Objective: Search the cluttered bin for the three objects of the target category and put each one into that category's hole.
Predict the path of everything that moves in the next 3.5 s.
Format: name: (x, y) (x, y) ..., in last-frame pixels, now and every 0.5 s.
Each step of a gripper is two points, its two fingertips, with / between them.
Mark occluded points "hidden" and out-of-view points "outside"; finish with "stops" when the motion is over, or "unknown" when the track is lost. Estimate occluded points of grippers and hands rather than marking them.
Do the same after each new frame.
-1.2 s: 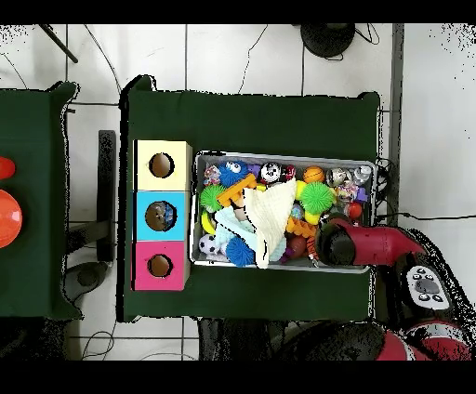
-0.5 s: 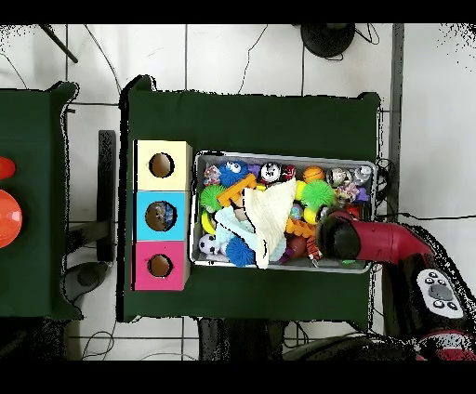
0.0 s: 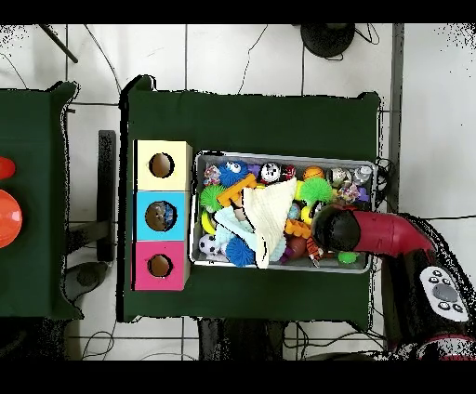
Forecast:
robot gripper: (324, 206)/(317, 215) (317, 204)/(309, 213) (312, 201)/(305, 210) (311, 202)/(303, 211) (311, 203)/(303, 212) (315, 201)/(307, 210) (322, 200)/(314, 209) (322, 201)/(315, 210)

